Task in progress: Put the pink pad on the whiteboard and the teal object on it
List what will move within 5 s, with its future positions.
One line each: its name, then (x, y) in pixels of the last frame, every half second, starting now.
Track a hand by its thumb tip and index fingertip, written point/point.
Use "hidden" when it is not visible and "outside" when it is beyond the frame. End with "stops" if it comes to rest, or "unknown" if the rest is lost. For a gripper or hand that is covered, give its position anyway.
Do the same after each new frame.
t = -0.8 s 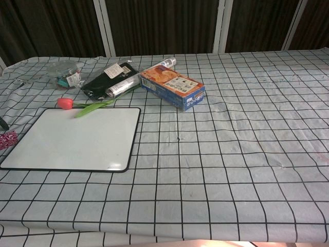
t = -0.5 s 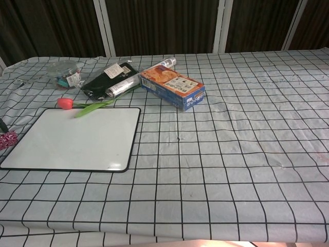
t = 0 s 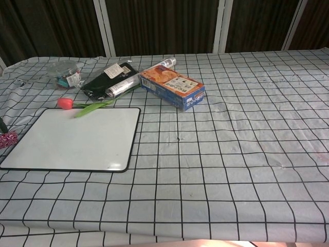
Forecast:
pink patterned pad: (3, 140) (3, 141) (4, 140) (9, 131) (25, 124) (50, 125) (68, 134) stops
left robot hand: (0, 145)/(6, 132) outside outside (1, 126)/(4, 116) (16, 126)/(20, 115) (40, 129)/(47, 115) (49, 139)/(64, 104) outside outside outside outside

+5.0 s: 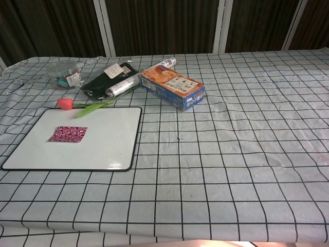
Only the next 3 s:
round teal magnet: hidden hidden hidden (59, 124) (63, 131) stops
left robot hand: outside outside outside (59, 128)/(65, 119) (60, 134)/(70, 117) (58, 133)/(73, 103) outside

